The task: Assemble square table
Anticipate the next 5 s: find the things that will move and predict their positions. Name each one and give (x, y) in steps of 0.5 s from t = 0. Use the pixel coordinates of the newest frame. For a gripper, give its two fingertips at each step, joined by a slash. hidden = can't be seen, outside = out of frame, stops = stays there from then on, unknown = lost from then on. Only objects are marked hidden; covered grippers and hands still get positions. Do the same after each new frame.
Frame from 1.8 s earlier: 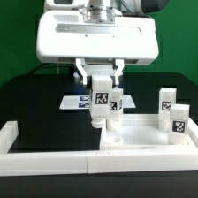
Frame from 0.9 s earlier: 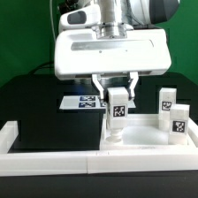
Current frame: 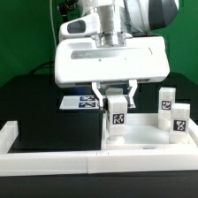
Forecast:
white table leg: (117, 119) (116, 121) (115, 123) (115, 123) (116, 123) (116, 123) (116, 123) (116, 123) (115, 123) (119, 124) (123, 124)
white square tabletop with attached legs: (146, 131) (143, 131) (140, 131) (140, 131) (140, 131) (140, 131) (140, 131) (140, 131) (143, 131) (148, 132) (150, 133)
gripper: (107, 108)/(124, 107) (108, 113)/(125, 113) (98, 115)/(134, 113) (98, 115)/(135, 114) (107, 105)/(144, 99) (103, 110)/(140, 102) (101, 111)/(138, 104) (96, 115)/(132, 109) (108, 113)/(123, 111) (120, 113)/(129, 114) (128, 114)/(130, 117)

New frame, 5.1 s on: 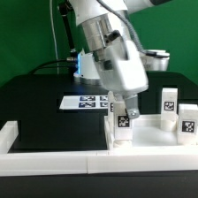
gripper: (126, 114)/(132, 117) (118, 112)/(145, 111) (104, 118)/(141, 113) (111, 119)/(134, 115) (114, 119)/(128, 118) (115, 118)/(119, 119) (122, 115)/(152, 115) (117, 118)/(153, 115) (116, 119)/(153, 115) (99, 117)/(136, 112) (104, 120)/(142, 114)

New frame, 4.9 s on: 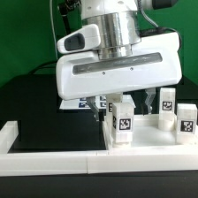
gripper: (104, 120)/(142, 114) (114, 118)/(131, 116) (115, 117)/(130, 117) (121, 117)/(127, 120) (114, 117)/(145, 118) (105, 118)/(142, 114) (110, 118)/(141, 115) (115, 117)/(132, 117) (120, 116)/(127, 120) (120, 114)/(133, 120) (110, 118)/(142, 120)

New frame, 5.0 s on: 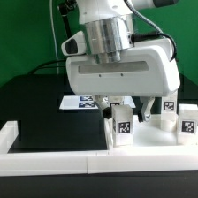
gripper: (110, 118)/(142, 120) (103, 120)/(141, 116) (113, 118)/(130, 118) (112, 117)/(124, 120) (121, 116)/(123, 121) (119, 113)/(128, 123) (110, 116)/(138, 120) (106, 119)/(142, 118) (114, 118)/(130, 119) (118, 117)/(127, 121) (125, 116)/(122, 122)

